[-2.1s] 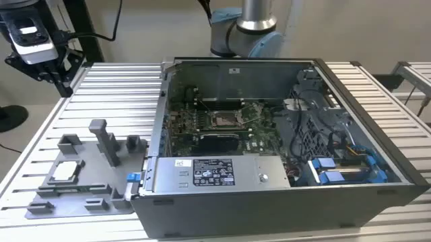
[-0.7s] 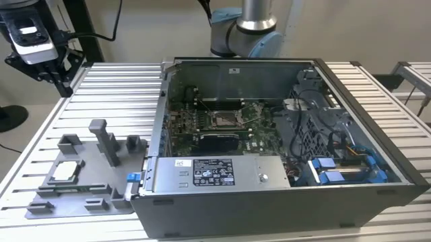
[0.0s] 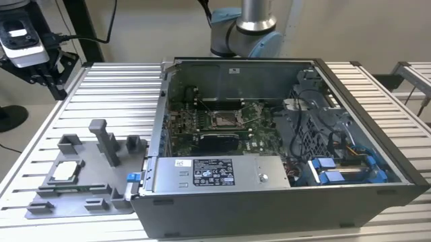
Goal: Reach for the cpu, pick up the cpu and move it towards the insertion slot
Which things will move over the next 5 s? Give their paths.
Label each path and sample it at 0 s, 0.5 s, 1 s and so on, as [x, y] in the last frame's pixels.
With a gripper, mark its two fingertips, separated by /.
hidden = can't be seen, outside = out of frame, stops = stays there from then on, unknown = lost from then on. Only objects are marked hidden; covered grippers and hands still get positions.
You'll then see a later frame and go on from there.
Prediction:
gripper: [61, 96]/[61, 96] [56, 100]/[56, 100] [51, 104]/[51, 104] [48, 109]/[48, 109] [43, 112]/[43, 112] [41, 112]/[41, 112] [43, 112]/[39, 112] [63, 107]/[12, 107] stops

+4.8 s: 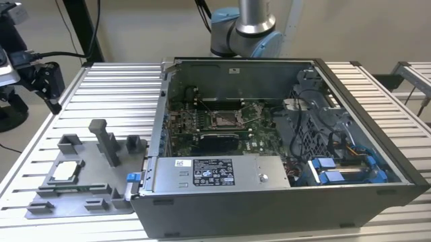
gripper: [63, 107]/[12, 108] [64, 110]/[14, 110] [65, 113]/[16, 113] [66, 115]/[18, 115] [67, 117]/[20, 118] [69, 120]/[22, 120] [70, 122]/[23, 122] [72, 125]/[26, 125] [73, 128]/[28, 128] [74, 130]/[30, 130] [75, 132]/[31, 132]

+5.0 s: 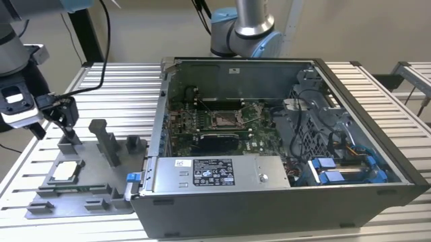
gripper: [75, 132]/[31, 132] [76, 134]/[33, 134] [77, 135]/[34, 135] [78, 136]/[35, 137] [78, 138]/[36, 139] [79, 141]/[37, 142] [80, 145]/[39, 145] [81, 147]/[40, 147] [81, 149]/[41, 149] [81, 152]/[41, 152] [81, 156]/[41, 156]

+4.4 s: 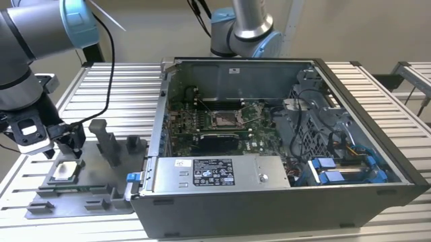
gripper: [81, 151]/[41, 151] [81, 155]/[41, 155] [82, 158]/[42, 158] [82, 161]/[42, 161] [81, 163]/[41, 164] [81, 164]/[41, 165] [81, 165]/[42, 165] [82, 165]/[42, 166] [82, 165]/[42, 166] [64, 168]/[64, 168] [64, 168]/[64, 168]

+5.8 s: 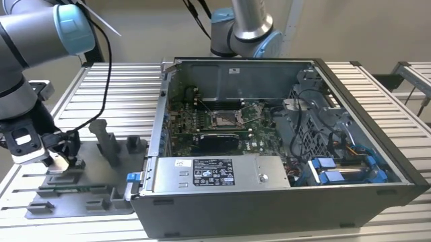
square silver CPU: [60, 163] [56, 160] [53, 155] [49, 152] [47, 150] [47, 150] [45, 148] [43, 145] [40, 143] [39, 141] [38, 140]
gripper: [60, 163]/[60, 163] [57, 158]/[57, 158] [53, 153]/[53, 153] [50, 149]/[50, 149] [50, 148]/[50, 148] [50, 148]/[50, 148] [49, 148]/[49, 148] [48, 146]/[48, 146] [43, 140]/[43, 140] stops

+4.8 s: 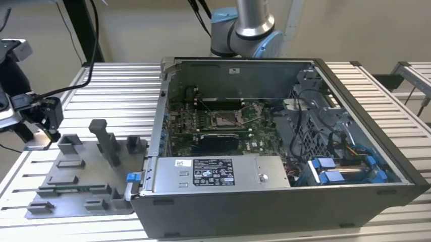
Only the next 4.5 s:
square silver CPU: [39, 141] [36, 138] [33, 134] [28, 130] [23, 125] [19, 119] [14, 114] [11, 110] [8, 106] [4, 100]
gripper: [43, 139]/[43, 139] [41, 137]/[41, 137] [38, 133]/[38, 133] [35, 128]/[35, 128] [31, 124]/[31, 124] [27, 118]/[27, 118] [24, 113]/[24, 113] [20, 109]/[20, 109] [16, 104]/[16, 104] [13, 100]/[13, 100]

